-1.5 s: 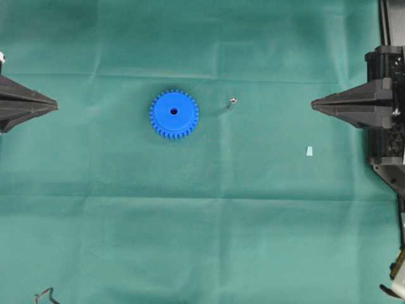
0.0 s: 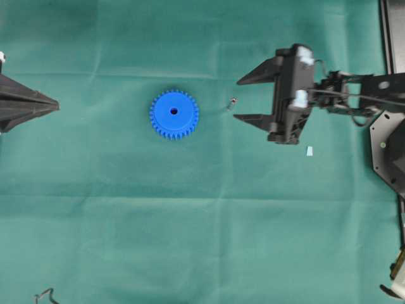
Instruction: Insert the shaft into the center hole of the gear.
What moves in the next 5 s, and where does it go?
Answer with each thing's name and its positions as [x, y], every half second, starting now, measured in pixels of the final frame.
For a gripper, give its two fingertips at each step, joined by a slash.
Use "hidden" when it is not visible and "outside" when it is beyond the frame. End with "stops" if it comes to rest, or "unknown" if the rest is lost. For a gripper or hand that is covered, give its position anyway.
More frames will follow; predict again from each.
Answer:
small metal shaft: [232, 104] [232, 104] [231, 104] [231, 103] [227, 98] [219, 93] [182, 98] [174, 104] stops
robot's right gripper: [232, 117]/[238, 80] [225, 117]/[234, 84] [229, 110]/[232, 96] [228, 106]/[230, 99] [229, 97]/[231, 90] [226, 93]/[227, 86] [177, 102]/[178, 95] [174, 107]/[175, 101] [172, 108]/[174, 101] stops

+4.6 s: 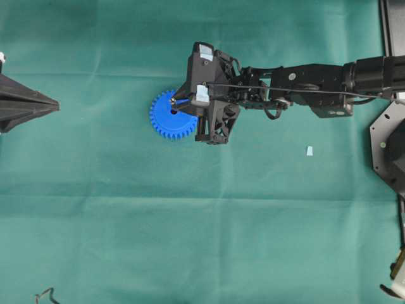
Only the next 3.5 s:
robot's right gripper: [172, 106]/[173, 100] [169, 106]/[171, 99] [171, 111]/[172, 105] [171, 113]/[172, 107] [173, 115]/[174, 108] [169, 128]/[178, 92] [167, 123]/[175, 87] [175, 114]/[183, 74]

